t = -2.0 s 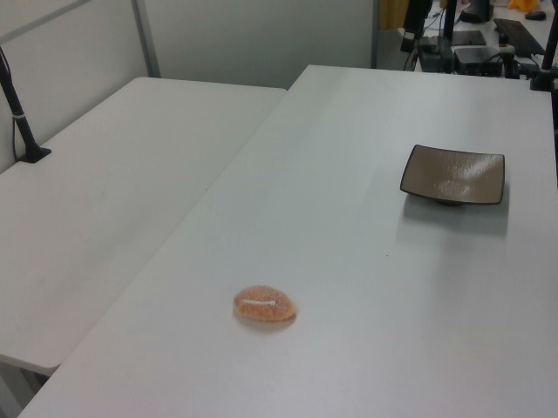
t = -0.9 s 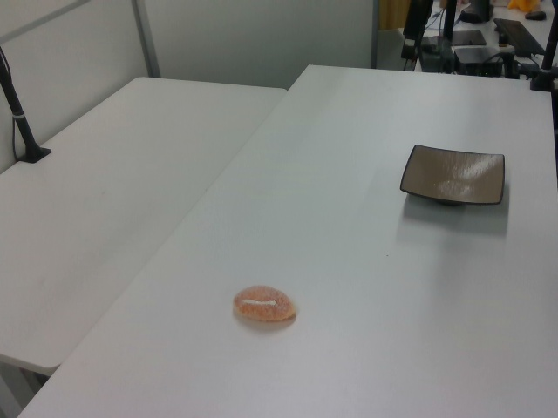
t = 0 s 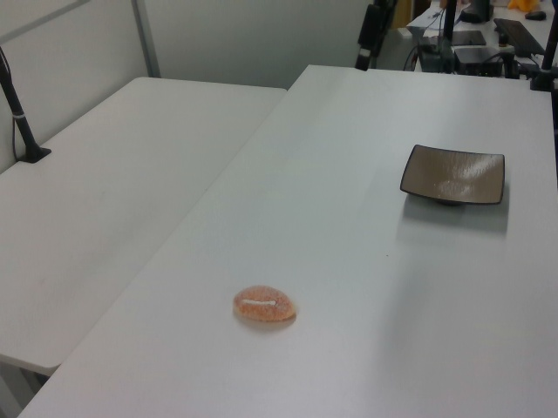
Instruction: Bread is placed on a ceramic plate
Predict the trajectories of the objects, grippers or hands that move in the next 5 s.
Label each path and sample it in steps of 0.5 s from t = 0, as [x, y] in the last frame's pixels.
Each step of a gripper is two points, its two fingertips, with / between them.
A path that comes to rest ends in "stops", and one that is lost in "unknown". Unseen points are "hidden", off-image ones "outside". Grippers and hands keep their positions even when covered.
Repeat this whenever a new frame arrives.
oval bread roll: [264, 304] [264, 304] [264, 304] [264, 304] [264, 304] [264, 304] [264, 305] [262, 305] [257, 281] [273, 220] [323, 156]
gripper: [371, 57]/[360, 70] [322, 115]/[308, 131] [292, 179]/[277, 200] [279, 226]/[266, 251] [271, 258]/[259, 286] [268, 274]/[257, 305] [268, 289]/[260, 318] [264, 299]/[260, 313] [257, 287]/[255, 294] [267, 220]/[264, 225] [316, 158]/[312, 162]

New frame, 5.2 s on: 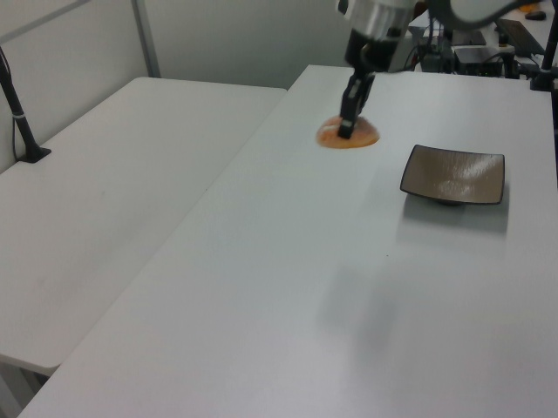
oval bread roll: [347, 132] [398, 114] [428, 127] [443, 150] [449, 167] [453, 175] [452, 179] stops
gripper: [345, 133]/[342, 137] [395, 114]/[395, 118] [429, 130]/[429, 133] [441, 150]/[441, 153] [449, 167]/[449, 172] [451, 166]/[449, 177] [448, 158]/[447, 173] [439, 93]/[436, 106] [448, 38]/[439, 49] [437, 42]/[426, 54] [410, 44]/[401, 57]

